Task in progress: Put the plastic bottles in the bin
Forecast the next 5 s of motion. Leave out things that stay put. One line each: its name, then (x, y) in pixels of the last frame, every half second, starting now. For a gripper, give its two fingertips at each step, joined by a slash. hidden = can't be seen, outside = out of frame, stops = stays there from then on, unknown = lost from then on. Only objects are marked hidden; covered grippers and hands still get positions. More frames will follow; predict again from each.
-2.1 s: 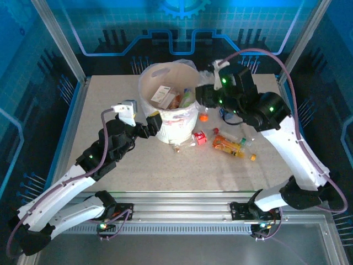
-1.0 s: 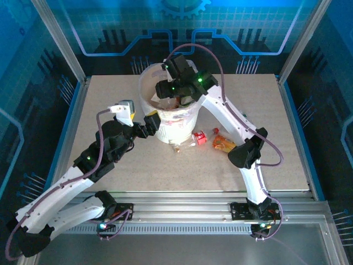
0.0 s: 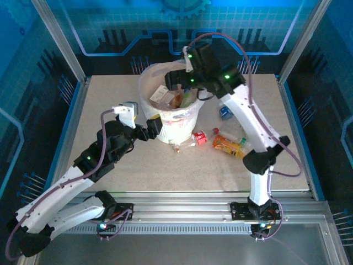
robot's left gripper: (137, 112)/(158, 115) (150, 123)/(169, 133) (161, 146)/(174, 158) (172, 146)/(183, 160) (183, 139)/(195, 153) (184, 135)/(197, 150) (183, 134)/(196, 148) (186, 139)/(197, 152) (190, 140)/(201, 152) (186, 142)/(196, 152) (184, 144)/(192, 151)
robot's right gripper: (170, 81)/(192, 77) (208, 94)/(231, 94) (233, 117)/(256, 121) (233, 117)/(256, 123) (234, 118)/(256, 124) stops

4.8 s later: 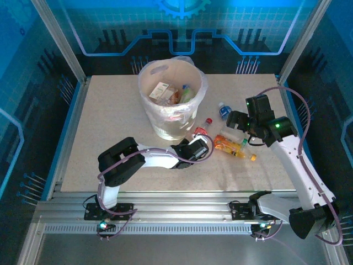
red-label cola bottle: (197, 137) (202, 136) (207, 134) (202, 113) (184, 81) (169, 70) (168, 77) (170, 85) (171, 89) stops
robot's left gripper: (186, 144)/(194, 151) (191, 145)/(198, 152) (195, 139)/(203, 149) (191, 127)/(200, 137) (167, 83)/(179, 91) (155, 84)/(166, 89) (155, 83)/(165, 88) (155, 85)/(168, 93) (149, 81)/(168, 90) (146, 81)/(157, 86) (150, 86)/(157, 89)
robot's right gripper: (233, 120)/(254, 126) (233, 120)/(255, 126) (235, 118)/(256, 125) (235, 105)/(256, 112) (236, 105)/(255, 110) (233, 105)/(252, 111) (231, 105)/(251, 112) (232, 105)/(251, 111) (227, 109)/(248, 114) (220, 128)/(240, 132) (220, 134)/(239, 136)

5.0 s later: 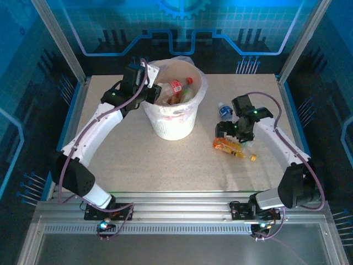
orange-label juice bottle: (232, 148) (232, 148) (232, 149) (231, 152) (229, 155) (227, 157) (220, 159) (215, 158) (216, 136) (207, 94) (185, 70)
robot's left gripper: (150, 86)/(157, 89) (143, 83)/(158, 88) (138, 95)/(159, 103) (158, 117)/(175, 131) (168, 124)/(185, 140) (168, 124)/(185, 139) (164, 123)/(182, 137) (150, 121)/(171, 132) (129, 123)/(152, 126) (123, 130)/(145, 130) (123, 133)/(145, 131)
robot's right gripper: (220, 135)/(239, 137) (219, 135)/(238, 137) (220, 139)/(238, 142) (220, 143)/(238, 147) (220, 149)/(238, 153) (217, 153)/(235, 156) (212, 160)/(227, 161) (210, 158)/(218, 158) (211, 135)/(219, 135) (201, 91)/(208, 92) (179, 65)/(185, 68)

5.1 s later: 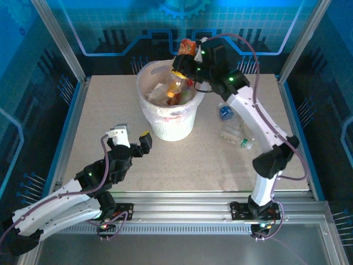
orange-label juice bottle: (180, 67) (167, 69) (156, 72) (157, 79) (161, 81) stops
square clear bottle with green neck band: (236, 137) (236, 137) (236, 137) (236, 137) (236, 137) (236, 137) (236, 137) (236, 137) (235, 138) (231, 140) (225, 142)
robot's left gripper: (124, 133)/(146, 132) (129, 134)/(151, 135) (131, 135)/(152, 135) (132, 135)/(153, 136) (133, 134)/(154, 136) (137, 133)/(158, 135) (138, 133)/(159, 135) (141, 133)/(162, 135) stops
robot's right gripper: (175, 63)/(181, 67) (156, 66)/(163, 69) (150, 66)/(160, 70) (149, 73)/(167, 77) (155, 64)/(177, 67) (184, 65)/(205, 67) (230, 114)/(251, 116) (227, 129)/(246, 132) (225, 130)/(243, 133) (223, 132)/(240, 136) (212, 142)/(229, 145)

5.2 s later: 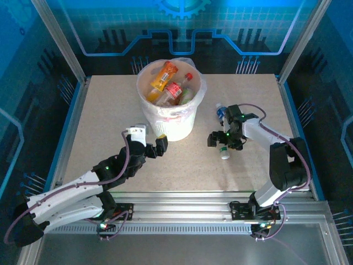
square clear bottle with green neck band: (222, 142) (221, 139) (219, 136) (212, 130) (205, 123) (198, 116) (190, 106) (171, 73) (171, 82) (176, 88) (178, 94)
robot's left gripper: (143, 133)/(163, 136) (143, 133)/(163, 136) (144, 134)/(164, 136) (163, 122)/(181, 128) (188, 113)/(204, 122) (195, 115)/(206, 121) (192, 107)/(198, 111) (167, 63)/(175, 68) (168, 76)/(175, 81) (165, 74)/(179, 86) (166, 74)/(179, 83)
robot's right gripper: (211, 146)/(229, 148) (216, 154)/(228, 155) (218, 153)/(223, 152) (213, 141)/(219, 139) (202, 140)/(207, 137) (196, 140)/(201, 136) (191, 137)/(208, 124) (215, 119)/(238, 113) (234, 114)/(256, 118) (244, 118)/(263, 127) (249, 119)/(268, 129)

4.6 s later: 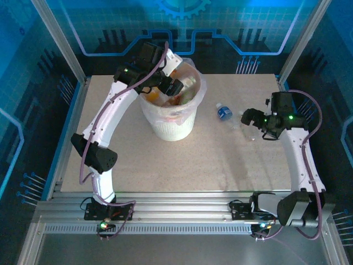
clear bottle with white cap and green tag: (248, 126) (248, 126) (248, 126) (248, 126) (249, 126) (251, 124) (253, 123) (248, 103) (220, 100) (206, 103) (203, 103)
robot's left gripper: (165, 74)/(179, 86) (166, 74)/(179, 84) (152, 78)/(172, 89) (139, 91)/(159, 100) (139, 91)/(159, 100) (139, 92)/(159, 100) (139, 92)/(160, 100) (145, 90)/(164, 96) (177, 95)/(192, 102) (196, 88)/(208, 95) (201, 88)/(207, 92)
robot's right gripper: (246, 119)/(265, 128) (248, 120)/(267, 129) (246, 123)/(265, 130) (245, 126)/(264, 131) (244, 130)/(261, 134) (244, 130)/(259, 133) (246, 130)/(258, 133) (246, 114)/(258, 116) (216, 113)/(227, 111) (204, 119)/(214, 114) (200, 120)/(210, 114)

